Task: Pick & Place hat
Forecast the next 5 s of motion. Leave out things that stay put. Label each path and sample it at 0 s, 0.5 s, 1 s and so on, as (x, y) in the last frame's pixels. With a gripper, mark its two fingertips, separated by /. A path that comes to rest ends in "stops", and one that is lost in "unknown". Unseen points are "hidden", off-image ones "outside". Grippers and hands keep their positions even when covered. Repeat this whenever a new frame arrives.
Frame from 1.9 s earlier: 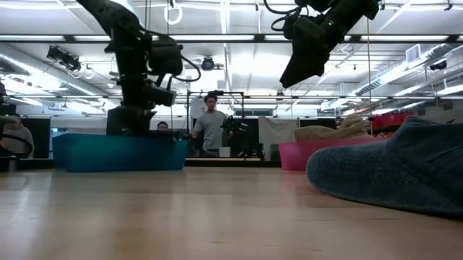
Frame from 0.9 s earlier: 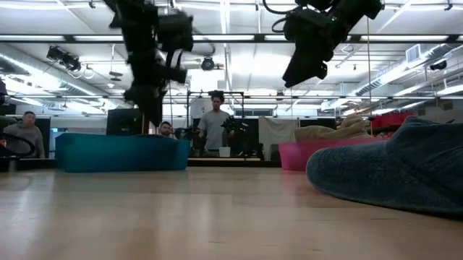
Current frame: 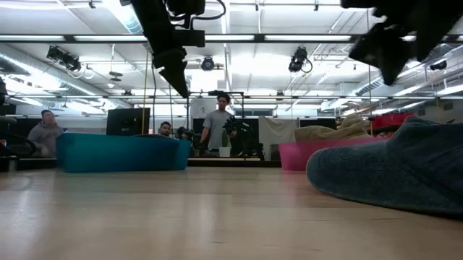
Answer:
blue denim cap: (402, 170) (403, 169) (412, 165) (392, 155) (328, 137) (292, 126) (286, 121) (275, 115) (259, 107) (243, 97) (232, 80)
robot's left gripper: (186, 95)/(187, 97) (185, 95)/(186, 97) (185, 96)/(185, 98) (206, 84)/(204, 80) (211, 73)/(208, 67) (230, 89)/(231, 79) (236, 91)/(238, 79) (236, 89)/(236, 84) (236, 87)/(236, 87) (212, 71)/(212, 71) (204, 56)/(204, 56)
robot's right gripper: (418, 61)/(388, 84) outside/(453, 157) outside (401, 148)/(398, 147) (299, 107)/(297, 105) (275, 93)/(273, 92) (266, 83)/(264, 81) (265, 86)/(262, 83) (268, 89)/(261, 75) (283, 79)/(285, 71) (244, 70)/(247, 73)

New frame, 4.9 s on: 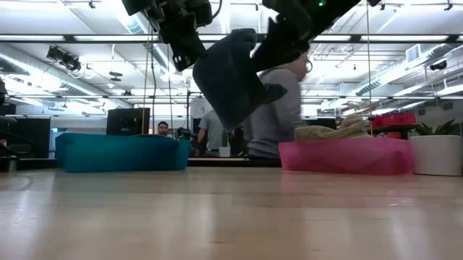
blue denim cap: (233, 79) (228, 82) (229, 90) (224, 82) (185, 70) (164, 82) (150, 99) (142, 110) (143, 114) (144, 118) (146, 118)
robot's left gripper: (205, 55)/(205, 55) (203, 59)/(203, 57) (212, 66)/(211, 59) (221, 58)/(220, 53) (186, 55)/(186, 54) (145, 57)/(145, 56) (135, 93)/(135, 92) (129, 99)/(129, 97) (118, 122)/(119, 118) (127, 103)/(129, 100) (131, 102)/(133, 99)
robot's right gripper: (248, 69)/(251, 72) (240, 77)/(241, 77) (238, 77)/(238, 77) (236, 75)/(236, 75) (250, 93)/(251, 93) (250, 93)/(252, 93) (250, 93)/(252, 93) (250, 93)/(252, 93) (247, 91)/(250, 91) stops

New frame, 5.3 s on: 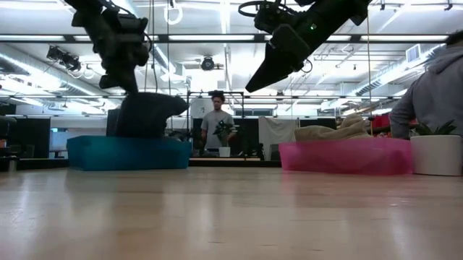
blue denim cap: (148, 118) (166, 99) (165, 107) (162, 109) (154, 113) (154, 124) (169, 150) stops
robot's left gripper: (136, 95)/(136, 95) (140, 76)/(140, 76) (146, 85)/(146, 85) (144, 78)/(144, 78) (140, 82)/(140, 81) (139, 81)/(140, 80) (144, 83)/(144, 83) (151, 94)/(151, 88) (170, 111)/(170, 106) (168, 159)/(171, 160) (159, 157)/(159, 162)
robot's right gripper: (247, 90)/(248, 91) (247, 90)/(248, 91) (235, 77)/(238, 78) (203, 66)/(203, 67) (162, 94)/(162, 94) (151, 77)/(151, 77) (167, 100)/(167, 100) (199, 131)/(201, 130) (220, 143)/(222, 140) (230, 146)/(231, 143) (230, 146)/(231, 143)

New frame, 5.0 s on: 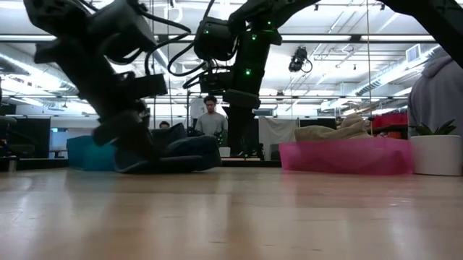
blue denim cap: (168, 150) (168, 150) (169, 150) (173, 150) (168, 151) (174, 94) (161, 99) (149, 104) (139, 108) (137, 109) (131, 114)
robot's left gripper: (159, 157)/(159, 162) (133, 155)/(130, 162) (135, 162)/(132, 171) (137, 165)/(137, 172) (146, 163)/(146, 163) (151, 74)/(152, 74) (121, 66)/(121, 65) (119, 78)/(119, 77) stops
robot's right gripper: (230, 146)/(231, 143) (230, 146)/(231, 143) (229, 146)/(230, 143) (227, 145)/(228, 142) (234, 145)/(235, 142) (241, 84)/(241, 85) (240, 39)/(240, 42) (195, 32)/(196, 33) (151, 72)/(151, 72) (130, 64)/(130, 64) (132, 79)/(132, 79)

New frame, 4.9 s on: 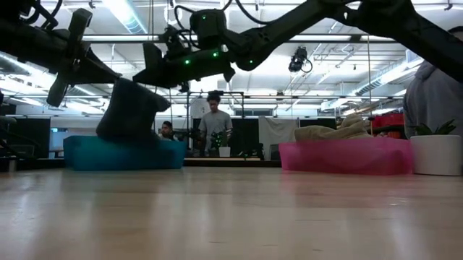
blue denim cap: (131, 113) (130, 114) (131, 114) (129, 115) (117, 121) (113, 125) (114, 135) (123, 137) (132, 138) (137, 138) (139, 137)
robot's left gripper: (118, 80)/(120, 77) (119, 59)/(121, 56) (127, 80)/(128, 80) (130, 78)/(130, 78) (118, 94)/(118, 94) (107, 101)/(107, 101) (101, 112)/(101, 112) (103, 117)/(103, 117) (118, 142)/(118, 142) (123, 93)/(123, 93) (125, 36)/(125, 36)
robot's right gripper: (133, 77)/(133, 77) (139, 84)/(139, 84) (138, 83)/(139, 83) (138, 83)/(138, 83) (145, 71)/(146, 71) outside outside outside outside outside outside

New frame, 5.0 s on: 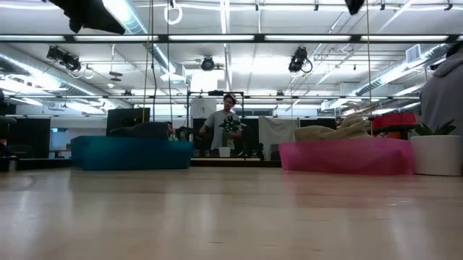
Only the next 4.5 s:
robot's left gripper: (125, 34)/(125, 34) (128, 45)/(128, 45) (118, 46)/(118, 46) (122, 56)/(122, 56) (120, 67)/(120, 67) (120, 67)/(120, 67) (120, 68)/(120, 68) (120, 66)/(120, 66) stops
robot's right gripper: outside (363, 17)/(363, 17) (365, 46)/(365, 47) (356, 67)/(356, 67) (355, 73)/(355, 74) stops

